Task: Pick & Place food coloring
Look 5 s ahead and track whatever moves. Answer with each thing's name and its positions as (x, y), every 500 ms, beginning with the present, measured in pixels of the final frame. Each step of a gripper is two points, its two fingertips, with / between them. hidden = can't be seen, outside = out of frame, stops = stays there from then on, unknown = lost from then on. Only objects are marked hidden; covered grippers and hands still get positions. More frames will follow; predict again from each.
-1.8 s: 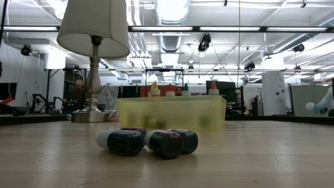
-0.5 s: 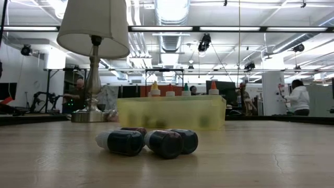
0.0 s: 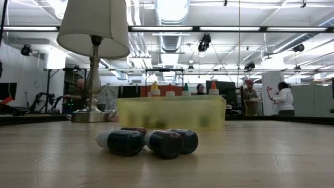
robot's right gripper: outside outside outside outside outside (189, 11)/(188, 13) (195, 71)/(195, 72) (199, 95)/(200, 95) (198, 100)/(199, 101) (197, 98)/(200, 99) (204, 106)/(207, 106)

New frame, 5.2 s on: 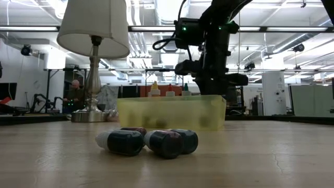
robot's right gripper: (206, 109)/(209, 109) (212, 110)/(216, 110) (213, 110)/(216, 110) (209, 110)/(218, 110) (203, 93)/(214, 95) (202, 47)/(210, 56) (226, 24)/(232, 41) (204, 45)/(218, 63) (192, 86)/(211, 93) (159, 121)/(184, 124) (175, 128)/(196, 127)

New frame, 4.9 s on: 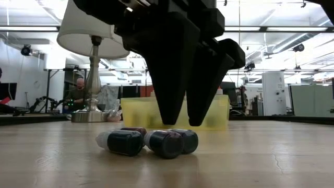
dark blue food coloring bottle: (178, 141) (181, 139) (179, 139) (178, 134) (169, 83) hidden hidden hidden hidden hidden hidden
robot's right gripper: (173, 124)/(194, 125) (176, 139)/(194, 137) (189, 150)/(201, 146) (192, 143)/(196, 142) (173, 17)/(178, 25) outside outside outside outside stops

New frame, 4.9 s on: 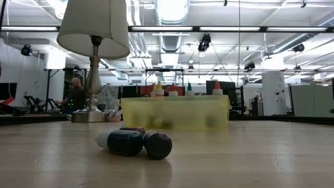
dark blue food coloring bottle: hidden hidden hidden hidden hidden hidden hidden (161, 15) (174, 33) (181, 68) (180, 87)
robot's left gripper: outside outside outside outside outside outside outside outside (173, 33)/(173, 30) (185, 65)/(186, 63) (177, 94)/(177, 94)

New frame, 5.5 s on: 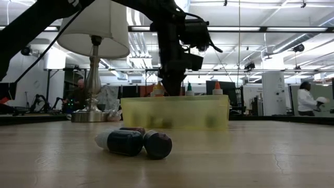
dark blue food coloring bottle: hidden hidden hidden (186, 96) (189, 105) (185, 116) (184, 117) (181, 118) stops
robot's left gripper: (175, 102)/(175, 102) (173, 104)/(173, 105) (171, 97)/(171, 97) (184, 90)/(184, 89) (189, 98)/(189, 98) (183, 112)/(183, 112) (183, 113)/(183, 113) (179, 118)/(179, 118) (178, 119)/(178, 119) (184, 111)/(184, 110) (182, 92)/(182, 90)

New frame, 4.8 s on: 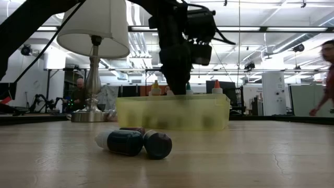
robot's left gripper: (182, 103)/(182, 102) (172, 64)/(171, 60) (143, 11)/(141, 2) outside outside outside (110, 4)/outside stops
robot's right gripper: outside outside outside outside outside outside outside/(188, 12) (152, 47)/(179, 62) (153, 77)/(182, 86) (157, 114)/(197, 119) (155, 140)/(198, 142)

